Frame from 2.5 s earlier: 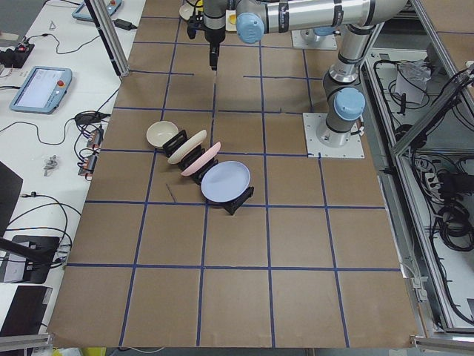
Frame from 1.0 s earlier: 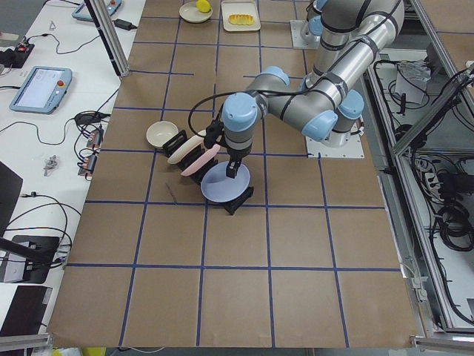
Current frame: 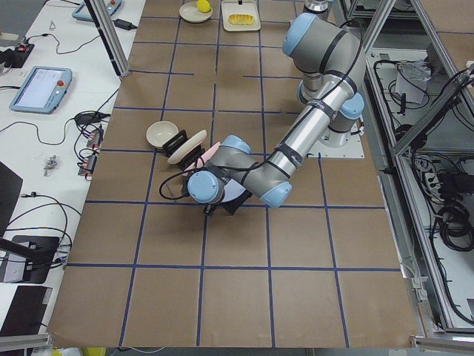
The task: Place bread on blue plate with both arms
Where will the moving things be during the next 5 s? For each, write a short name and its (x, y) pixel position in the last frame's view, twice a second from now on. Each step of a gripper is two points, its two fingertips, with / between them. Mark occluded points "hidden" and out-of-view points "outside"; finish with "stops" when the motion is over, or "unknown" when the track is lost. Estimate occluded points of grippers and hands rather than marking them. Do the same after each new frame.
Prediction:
blue plate: (225, 182) (225, 182) (225, 182) (227, 177) (230, 165) (233, 150) (228, 94) (219, 64) (217, 55) (218, 53) (220, 60)
robot's left gripper: (215, 206)/(223, 184) (212, 204)/(220, 183) (212, 202)/(218, 187) (210, 194)/(211, 192) (210, 183)/(211, 181) (224, 154)/(224, 152) (216, 109)/(216, 107) (211, 74)/(211, 73) (216, 64)/(215, 63) (217, 62)/(217, 61) (218, 64)/(216, 57)
robot's right gripper: (242, 5)/outside (237, 6)/outside (239, 5)/outside (239, 11)/(244, 3) (239, 14)/(245, 6) (236, 15)/(242, 8) (235, 20)/(240, 13) (239, 25)/(244, 18) (240, 24)/(242, 20) (238, 19)/(239, 18) (231, 16)/(231, 15)

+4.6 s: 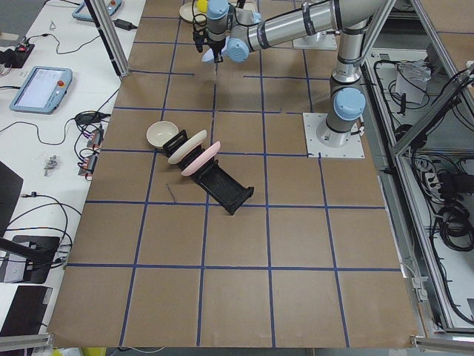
blue plate: (218, 52) (221, 63) (224, 73) stops
yellow ridged bread: hidden hidden hidden hidden (224, 52) (219, 62) (219, 67) stops
robot's left gripper: (217, 61)/(217, 60) (217, 67)/(215, 57) (211, 83)/(213, 67) (221, 90)/(223, 75) (234, 78)/(235, 62) (236, 78)/(235, 62) (234, 76)/(233, 58) (235, 72)/(233, 54) (237, 66)/(235, 48) (240, 60)/(238, 43) (241, 62)/(240, 46)
robot's right gripper: (236, 18)/(237, 16) (229, 16)/(229, 15) (227, 27)/(228, 26) (222, 49)/(222, 47) (217, 66)/(217, 65) (219, 69)/(219, 68) (219, 72)/(220, 65) (220, 70)/(221, 59) (217, 38)/(219, 27) (210, 2)/outside outside

